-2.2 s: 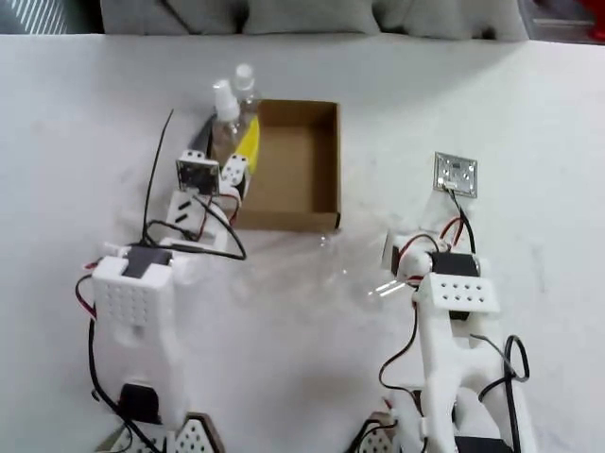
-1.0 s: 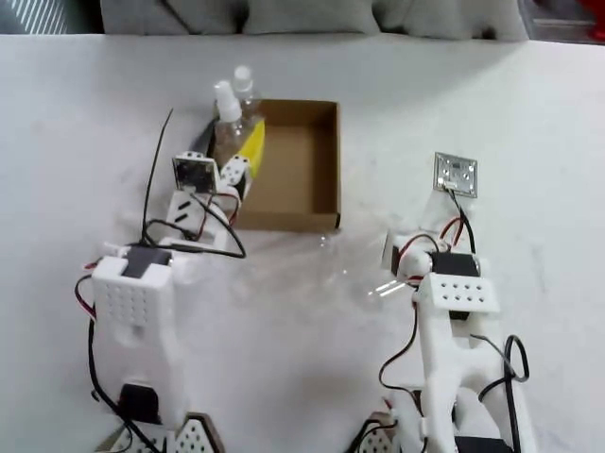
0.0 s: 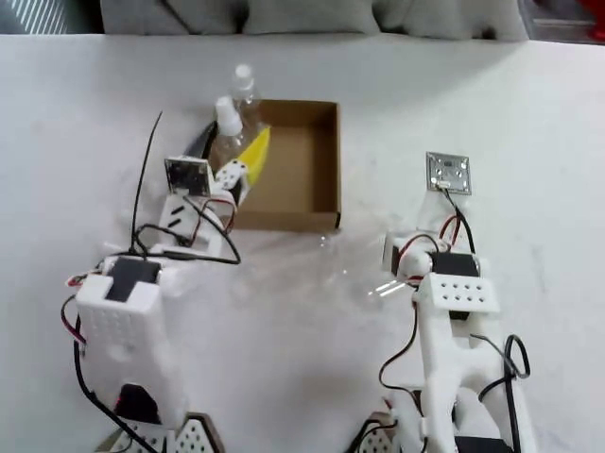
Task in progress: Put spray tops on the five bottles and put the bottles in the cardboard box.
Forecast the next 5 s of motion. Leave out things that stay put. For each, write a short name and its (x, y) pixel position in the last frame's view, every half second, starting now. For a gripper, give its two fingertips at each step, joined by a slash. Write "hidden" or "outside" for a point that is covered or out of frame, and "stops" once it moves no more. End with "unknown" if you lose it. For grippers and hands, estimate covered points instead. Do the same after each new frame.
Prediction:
clear plastic bottle: (285, 262) (285, 262) (285, 262) (285, 262) (285, 262) (285, 262) (288, 262) (307, 266) (339, 268) (353, 267) (359, 266)
clear plastic bottle: (365, 254) (365, 254) (365, 254) (365, 254) (365, 254) (365, 254) (365, 254) (380, 253) (399, 256) hidden hidden
clear plastic bottle: (403, 278) (403, 278) (403, 278) (403, 278) (403, 278) (403, 278) (403, 278) (409, 285) (434, 304) (453, 315) (460, 320)
left gripper: (215, 121)/(269, 127) (207, 131)/(263, 137) (194, 143)/(242, 147) (156, 166)/(165, 168) (90, 215)/(100, 217) (83, 241)/(93, 241) stops
right gripper: (416, 253)/(427, 254) (416, 253)/(427, 254) (416, 253)/(427, 254) (415, 254)/(426, 254) (409, 257)/(421, 257) (312, 257)/(323, 253) (267, 262)/(278, 258) (300, 272)/(312, 267) (345, 271)/(356, 267) (366, 257)/(377, 254) (360, 238)/(384, 233)

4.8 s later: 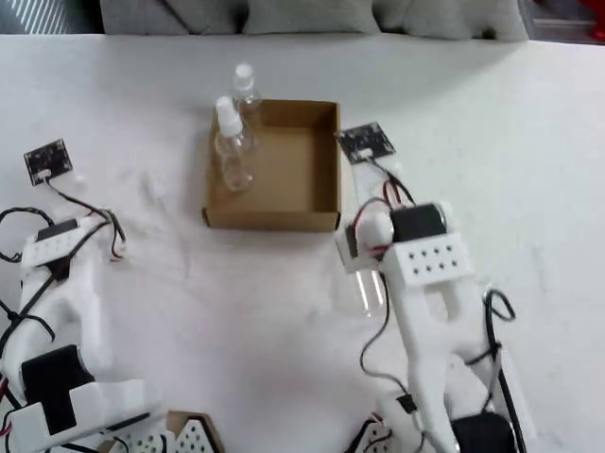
left gripper: (83, 238)/(93, 238) (83, 238)/(93, 238) (83, 238)/(93, 238) (83, 238)/(93, 238) (83, 238)/(93, 238) (78, 227)/(87, 227) (99, 196)/(110, 196) (128, 181)/(156, 175) (140, 191)/(179, 183) (143, 197)/(177, 191) (147, 196)/(170, 193)
right gripper: (369, 240)/(383, 236) (348, 236)/(386, 227) (337, 253)/(383, 243) (337, 263)/(385, 251) (342, 259)/(388, 250) (348, 250)/(387, 247) (351, 247)/(386, 245) stops

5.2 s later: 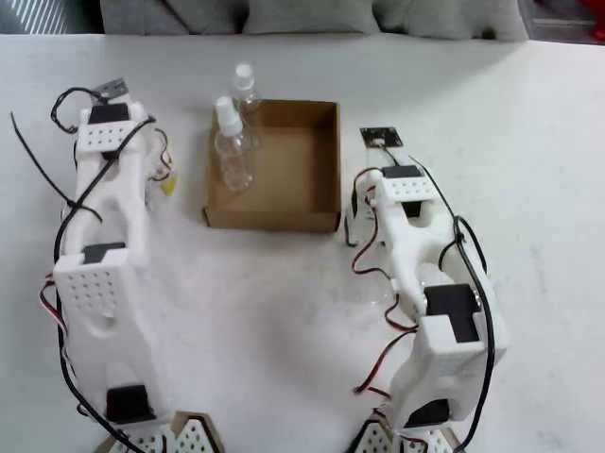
clear plastic bottle: (368, 258) (374, 239) (371, 198) (347, 211) (315, 243) (304, 250) (304, 250) (304, 250) (304, 252) stops
white spray top with tube: (164, 213) (155, 201) (144, 193) hidden (226, 79) (293, 77) (294, 105) (296, 133) (299, 169) (294, 206) (292, 222)
left gripper: (148, 195)/(167, 193) (142, 180)/(161, 177) (134, 169)/(154, 166) (151, 103)/(178, 100) (207, 51)/(248, 52) (272, 47)/(321, 52) (277, 77)/(322, 82) (281, 107)/(324, 112) (285, 149)/(323, 153) (279, 186)/(316, 193) (278, 205)/(315, 212)
right gripper: (351, 245)/(386, 243) (347, 231)/(391, 225) (344, 180)/(389, 174) (318, 193)/(360, 182) (282, 230)/(320, 211) (272, 242)/(308, 221) (272, 242)/(308, 221) (272, 242)/(308, 221) (272, 243)/(309, 222) stops

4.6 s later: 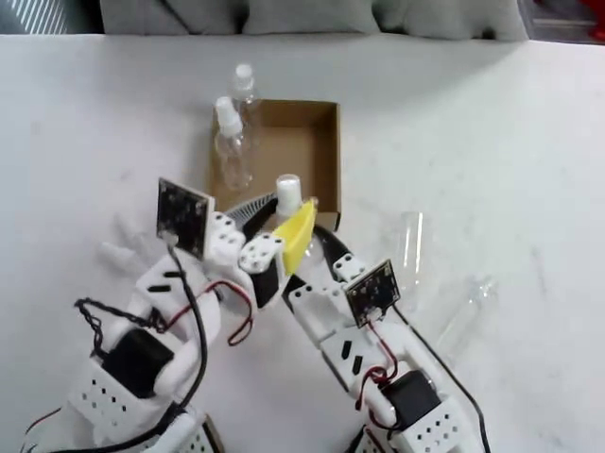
clear plastic bottle: (303, 253) (302, 255) (302, 255) (303, 254) (308, 252) (312, 250) (315, 249) (327, 233) (344, 207) (339, 188) (319, 143)
white spray top with tube: (292, 213) (292, 224) (294, 229) (297, 232) (305, 228) (313, 223) (318, 221) (335, 213) (359, 196) (354, 171) (327, 112)
left gripper: (277, 193)/(314, 200) (279, 208)/(315, 215) (280, 212)/(318, 222) (280, 216)/(320, 228) (271, 212)/(316, 231) (262, 209)/(312, 234) (231, 198)/(269, 217) (170, 200)/(178, 201) (147, 234)/(155, 235) (138, 249)/(147, 250) (141, 251)/(149, 252)
right gripper: (271, 244)/(310, 225) (269, 246)/(309, 226) (270, 246)/(314, 226) (272, 245)/(319, 226) (276, 242)/(323, 224) (280, 239)/(327, 223) (283, 237)/(330, 221) (297, 219)/(340, 202) (315, 188)/(353, 172) (310, 168)/(350, 153) (287, 126)/(333, 113)

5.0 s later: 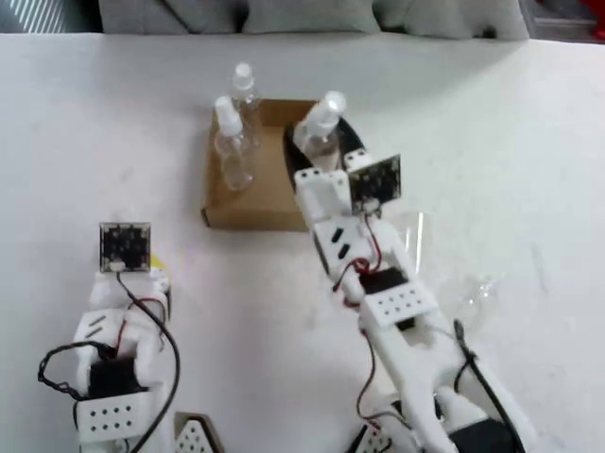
clear plastic bottle: (319, 143) (317, 126) (314, 111) (319, 112) (323, 112) (325, 111) (327, 111) (323, 115) stops
white spray top with tube: (327, 112) (322, 95) (321, 82) (327, 82) (333, 82) (337, 81) (348, 84) (338, 87) (327, 88) stops
right gripper: (287, 126)/(333, 113) (290, 107)/(332, 97) (290, 92)/(329, 85) (296, 91)/(335, 86) (301, 91)/(341, 87) (303, 91)/(344, 86) (305, 92)/(353, 89) (302, 96)/(346, 89) (299, 98)/(337, 89) stops

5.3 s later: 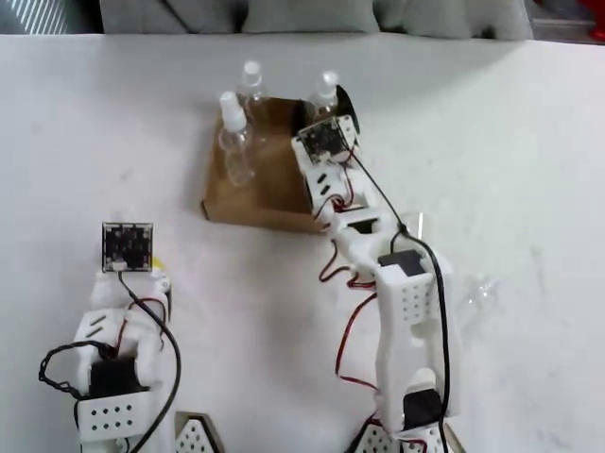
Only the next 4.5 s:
white spray top with tube: (328, 86) (344, 83) (353, 82) (348, 78) (344, 78) (340, 80) (335, 82) stops
right gripper: (301, 101)/(337, 85) (304, 103)/(354, 89) (304, 104)/(357, 90) (304, 108)/(353, 88) (303, 112)/(351, 88) (301, 117)/(351, 89) (299, 122)/(352, 90) (300, 117)/(357, 83) (309, 103)/(372, 77) (335, 129)/(408, 117)

